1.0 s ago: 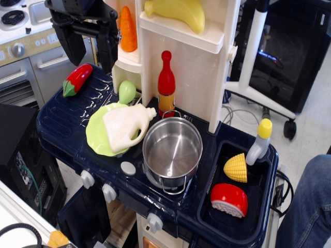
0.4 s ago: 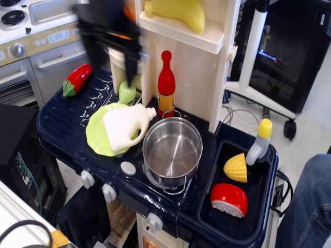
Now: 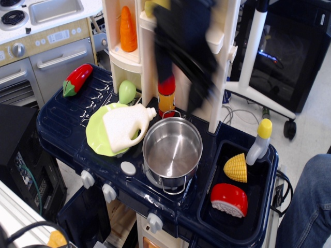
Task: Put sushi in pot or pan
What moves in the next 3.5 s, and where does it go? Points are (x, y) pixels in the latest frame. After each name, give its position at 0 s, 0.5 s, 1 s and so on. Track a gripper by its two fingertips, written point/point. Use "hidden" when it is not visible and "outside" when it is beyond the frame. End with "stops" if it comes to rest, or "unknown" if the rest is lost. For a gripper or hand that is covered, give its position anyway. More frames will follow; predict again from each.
red and white toy sushi: (229, 200) (229, 200) (229, 200) (229, 200) (229, 200) (229, 202) (218, 179) (184, 117)
black robot gripper: (163, 84)/(190, 113) (222, 135)/(225, 165) (231, 157)/(226, 187) (233, 165)/(228, 195) (238, 189)/(236, 220) (233, 197)/(231, 226) (221, 178)/(221, 205) (185, 110)/(182, 129)

